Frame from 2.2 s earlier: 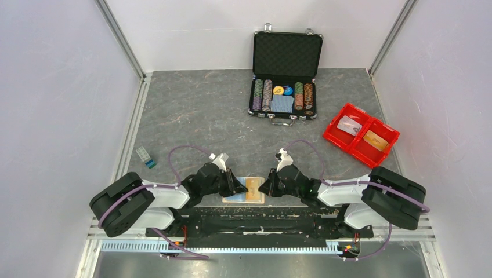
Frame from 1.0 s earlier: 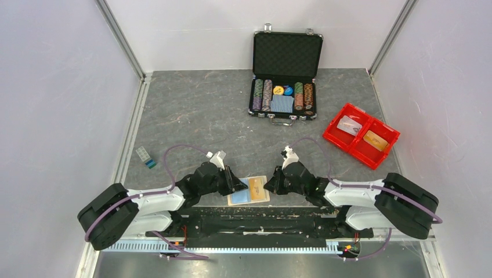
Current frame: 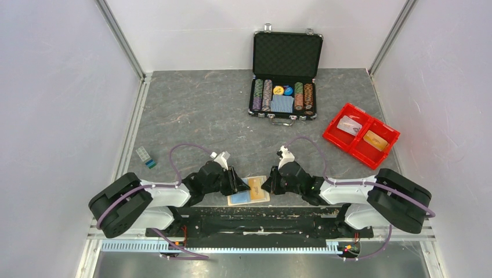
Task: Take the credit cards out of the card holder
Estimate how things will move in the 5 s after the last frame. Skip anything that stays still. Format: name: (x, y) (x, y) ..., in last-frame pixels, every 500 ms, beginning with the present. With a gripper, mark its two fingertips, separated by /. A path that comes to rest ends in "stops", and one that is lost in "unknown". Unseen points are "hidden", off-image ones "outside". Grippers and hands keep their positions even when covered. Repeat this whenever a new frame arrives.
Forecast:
orange credit card: (257, 189) (255, 189) (255, 189) (255, 189) (256, 189) (252, 189) (247, 188) (247, 191) (247, 193) (253, 197) (254, 198)
robot's left gripper: (247, 189)/(250, 188) (248, 188)/(251, 187) (249, 188)/(251, 188) (248, 189)/(252, 187) (250, 189)/(251, 188) (249, 188)/(249, 188) (242, 187)/(242, 187) (236, 184)/(236, 184) (241, 190)/(241, 190) (248, 195)/(248, 195) (249, 195)/(249, 195)
robot's right gripper: (262, 187)/(263, 186) (261, 187)/(262, 187) (261, 187)/(262, 187) (261, 187)/(262, 187) (262, 188)/(262, 188) (263, 187)/(263, 187) (265, 186)/(266, 186) (267, 184)/(269, 184) (261, 167)/(265, 161) (259, 188)/(260, 180) (259, 192)/(259, 186)

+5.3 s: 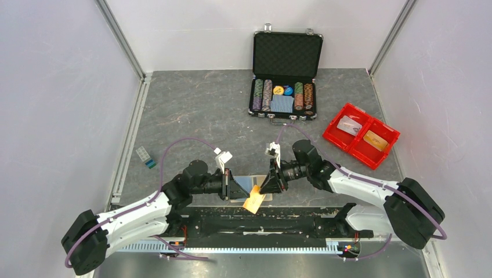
orange credit card: (254, 199) (260, 182) (272, 161) (276, 156) (266, 172) (260, 182) (259, 173) (259, 165) (260, 162) (257, 178) (255, 188)
robot's left gripper: (249, 195)/(249, 195) (239, 182)/(250, 186) (218, 158)/(236, 164) (213, 161)/(231, 170) (246, 168)/(256, 176) (261, 177)/(263, 179) (259, 179)/(259, 179) (257, 153)/(257, 153) (254, 153)/(255, 153) (247, 167)/(255, 169) (253, 180)/(253, 180)
robot's right gripper: (260, 192)/(260, 190) (263, 180)/(263, 180) (285, 153)/(285, 153) (286, 150)/(286, 150) (268, 172)/(268, 172) (267, 178)/(267, 178) (266, 178)/(268, 170) (269, 169)/(271, 167) (262, 165)/(262, 165) (259, 182)/(259, 182) (261, 190)/(261, 189)

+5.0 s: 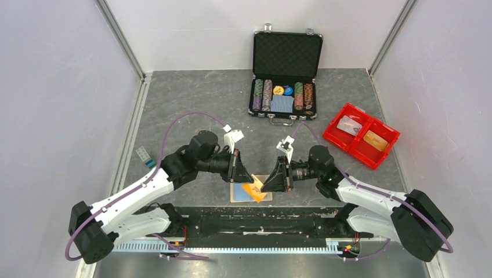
orange credit card: (255, 188) (252, 172) (251, 162) (251, 161) (263, 145) (312, 127) (351, 127) (369, 136) (374, 139) stops
robot's left gripper: (253, 180)/(253, 180) (248, 167)/(248, 167) (244, 157)/(244, 157) (244, 156)/(244, 156) (237, 161)/(246, 158) (220, 156)/(237, 157) (212, 160)/(231, 164) stops
robot's right gripper: (261, 190)/(261, 189) (262, 174)/(264, 168) (262, 167)/(263, 165) (261, 166)/(261, 166) (267, 156)/(267, 156) (312, 128)/(312, 128) (362, 128)/(362, 128) (380, 136)/(380, 136) (376, 138)/(376, 138) (376, 134)/(376, 134) (377, 132)/(377, 132)

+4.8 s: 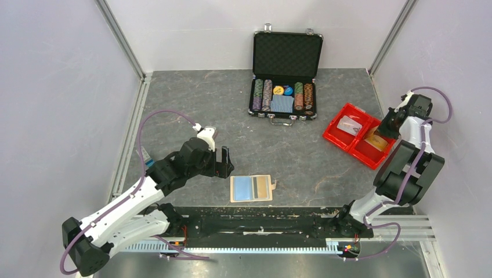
robot's left gripper: (213, 163)/(232, 167) (213, 164)/(233, 167) (214, 164)/(233, 168) (214, 164)/(233, 168) (213, 163)/(233, 166) (213, 163)/(233, 166) (213, 163)/(233, 166) (213, 162)/(232, 166) (223, 173)/(238, 175) (233, 186)/(240, 186) (238, 190)/(242, 189)
robot's right gripper: (376, 133)/(376, 133) (380, 130)/(380, 130) (382, 130)/(382, 130) (381, 123)/(385, 124) (377, 130)/(379, 131) (383, 134)/(384, 134) (380, 133)/(384, 134) (367, 120)/(371, 121) (312, 134)/(317, 135) (274, 181)/(278, 180) (260, 186)/(267, 184)

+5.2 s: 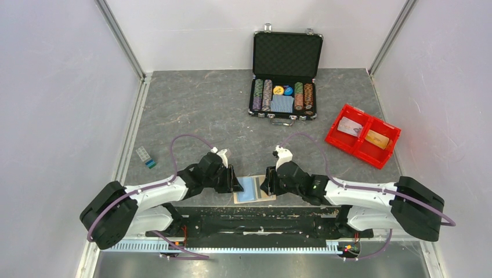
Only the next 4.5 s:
beige card holder with blue sleeves: (254, 189) (253, 189) (249, 189) (247, 188) (245, 188) (243, 188) (242, 188) (248, 188) (254, 187) (254, 187)
robot's left gripper: (239, 190)/(243, 189) (238, 190)/(242, 190) (239, 191)/(243, 190) (239, 191)/(243, 191) (238, 191)/(242, 191) (231, 185)/(238, 185) (221, 189)/(228, 188) (229, 192)/(232, 191) (237, 193)/(240, 192) (238, 192)/(241, 192)
robot's right gripper: (261, 186)/(268, 184) (263, 188)/(271, 186) (257, 188)/(264, 186) (253, 188)/(259, 186) (250, 187)/(256, 186) (247, 187)/(253, 185) (241, 183)/(246, 182) (237, 180)/(243, 179) (262, 183)/(269, 181) (266, 181)/(274, 179)

